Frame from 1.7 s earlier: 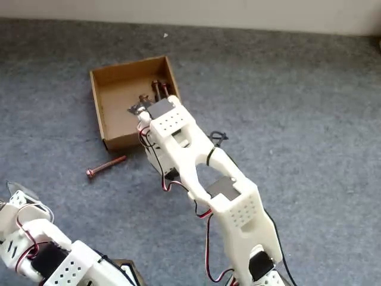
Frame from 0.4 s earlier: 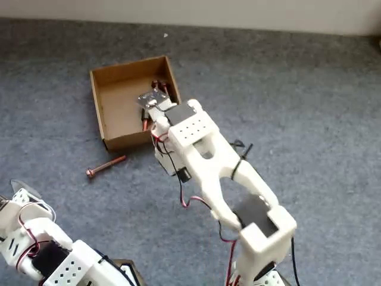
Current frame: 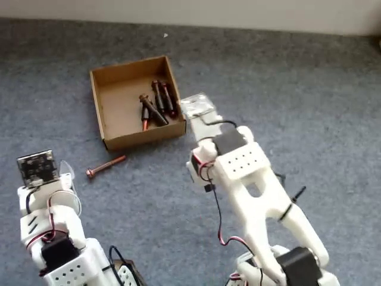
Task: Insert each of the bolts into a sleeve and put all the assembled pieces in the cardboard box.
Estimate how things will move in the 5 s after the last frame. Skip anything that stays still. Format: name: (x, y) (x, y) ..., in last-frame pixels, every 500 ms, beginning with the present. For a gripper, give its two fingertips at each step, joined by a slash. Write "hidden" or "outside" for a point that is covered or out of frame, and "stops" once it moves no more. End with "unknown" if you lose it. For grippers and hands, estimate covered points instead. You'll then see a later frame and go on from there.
copper bolt: (106, 167) (106, 167) (106, 167) (106, 167) (106, 167) (106, 167) hidden (101, 157) (110, 163) (118, 164) (121, 161)
left gripper: (49, 169)/(63, 161) (60, 167)/(85, 173) (81, 161)/(107, 178) (96, 158)/(118, 178) (101, 158)/(119, 175) (104, 159)/(115, 169) (103, 157)/(109, 163) (97, 153)/(105, 157) (103, 160)/(111, 157) (104, 164)/(120, 148) (94, 158)/(122, 143)
right gripper: (196, 147)/(208, 140) (221, 161)/(238, 158) (230, 170)/(250, 168) stops

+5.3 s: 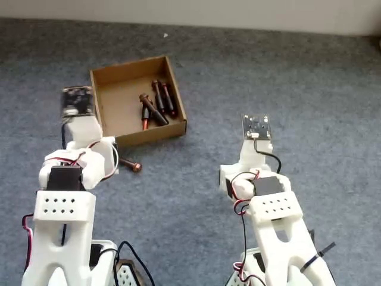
copper bolt: (121, 161) (121, 161) (121, 161) (121, 161) (124, 158) (128, 156) (132, 154) (143, 144) (150, 136) (151, 141) (157, 153)
black sleeve: hidden hidden hidden hidden hidden hidden (226, 172) (200, 172) (177, 173) (169, 172) (171, 179)
left gripper: (88, 153)/(115, 149) (100, 153)/(120, 158) (113, 153)/(124, 167) (125, 153)/(129, 176) (127, 149)/(132, 166) (129, 146)/(136, 155) (130, 142)/(140, 145) (137, 132)/(148, 131) (138, 124)/(150, 121) (137, 130)/(150, 126) (145, 141)/(158, 139)
right gripper: (231, 172)/(251, 169) (231, 172)/(251, 169) (231, 172)/(251, 169) (231, 172)/(251, 169) (227, 171)/(244, 169) (222, 170)/(238, 169) (218, 169)/(232, 169) (191, 169)/(206, 166) (168, 171)/(181, 164) (159, 171)/(173, 162) (161, 178)/(174, 169)

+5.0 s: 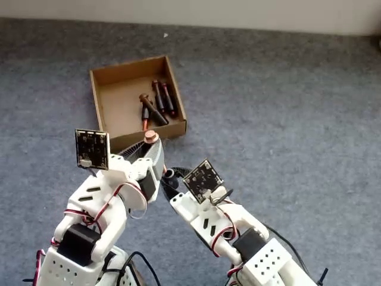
copper bolt: (157, 153) (155, 152) (156, 157) (159, 166) (161, 174) (163, 179) (173, 179) (178, 181) (186, 173) (190, 167) (188, 141)
black sleeve: (171, 179) (169, 181) (168, 183) (168, 185) (167, 187) (168, 187) (174, 183) (178, 183) (186, 174) (190, 168) (188, 142)
left gripper: (145, 141)/(158, 139) (142, 142)/(155, 140) (142, 148)/(156, 146) (145, 157)/(159, 155) (148, 166)/(162, 164) (151, 172)/(165, 170) (157, 170)/(176, 175) (154, 168)/(185, 178) (128, 168)/(147, 171) (114, 167)/(120, 166) (113, 166)/(118, 165)
right gripper: (161, 178)/(174, 169) (159, 180)/(171, 171) (158, 182)/(170, 172) (158, 184)/(169, 174) (158, 185)/(169, 175) (159, 184)/(170, 174) (166, 179)/(178, 171) (168, 176)/(180, 166) (177, 169)/(191, 160) (180, 163)/(195, 155) (177, 137)/(193, 129)

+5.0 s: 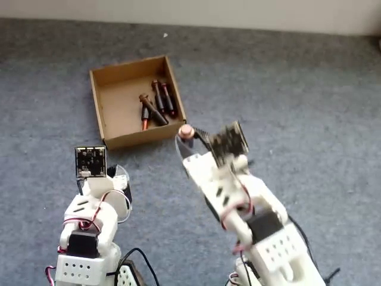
copper bolt: (188, 141) (183, 106) (171, 91) (171, 101) (166, 110) stops
black sleeve: (188, 142) (183, 108) (171, 92) (171, 104) (167, 117) stops
left gripper: (113, 166)/(118, 165) (113, 166)/(118, 164) (113, 166)/(118, 164) (113, 166)/(118, 164) (113, 166)/(118, 164) (113, 166)/(118, 164) (113, 166)/(118, 164) (113, 166)/(118, 164) (112, 184)/(116, 183) (111, 198)/(115, 198) (111, 200)/(115, 200)
right gripper: (177, 137)/(193, 129) (172, 103)/(189, 98) (162, 86)/(177, 82) (161, 97)/(177, 92) (165, 101)/(180, 94) (183, 126)/(193, 122) (201, 151)/(207, 149) (222, 159)/(227, 158) (232, 186)/(237, 185) (232, 205)/(238, 203) (232, 205)/(238, 204)

